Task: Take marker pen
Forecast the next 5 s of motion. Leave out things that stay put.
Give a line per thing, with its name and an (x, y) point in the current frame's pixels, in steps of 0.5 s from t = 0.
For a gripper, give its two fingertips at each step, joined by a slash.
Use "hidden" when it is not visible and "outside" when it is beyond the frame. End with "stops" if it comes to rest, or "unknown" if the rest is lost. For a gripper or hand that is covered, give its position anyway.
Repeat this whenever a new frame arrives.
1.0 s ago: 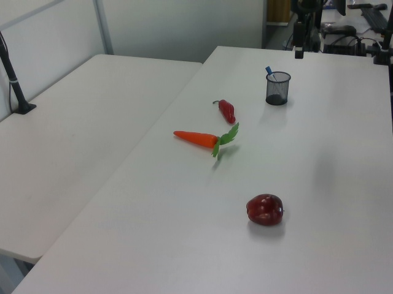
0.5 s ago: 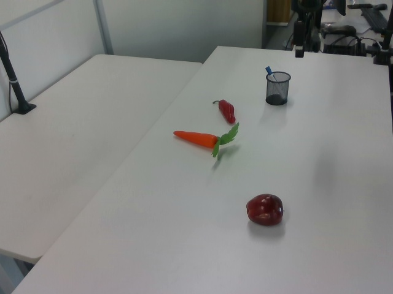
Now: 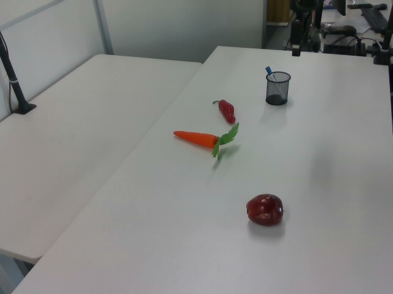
blue and white marker pen: (276, 83) (276, 83) (276, 83) (276, 83) (276, 83) (276, 82) (275, 77) (278, 56) (278, 57) (280, 84) (293, 121)
gripper: (303, 43)/(296, 56) (300, 37)/(292, 49) (289, 45)/(280, 56) (278, 59)/(271, 67) (271, 69)/(268, 73) (269, 70)/(267, 72) (268, 65)/(266, 67) (271, 37)/(269, 39) (272, 35)/(270, 38) (268, 67)/(266, 69) (277, 110)/(276, 113)

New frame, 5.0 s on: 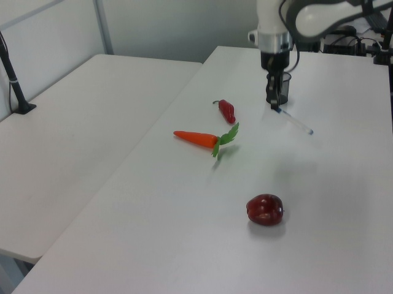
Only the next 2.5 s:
blue and white marker pen: (293, 120) (290, 146) (289, 148) (287, 151) stops
gripper: (276, 107)/(275, 110) (272, 137)/(272, 140) (270, 139)/(269, 143) (271, 129)/(265, 143) (267, 111)/(260, 127) (289, 69)/(283, 85)

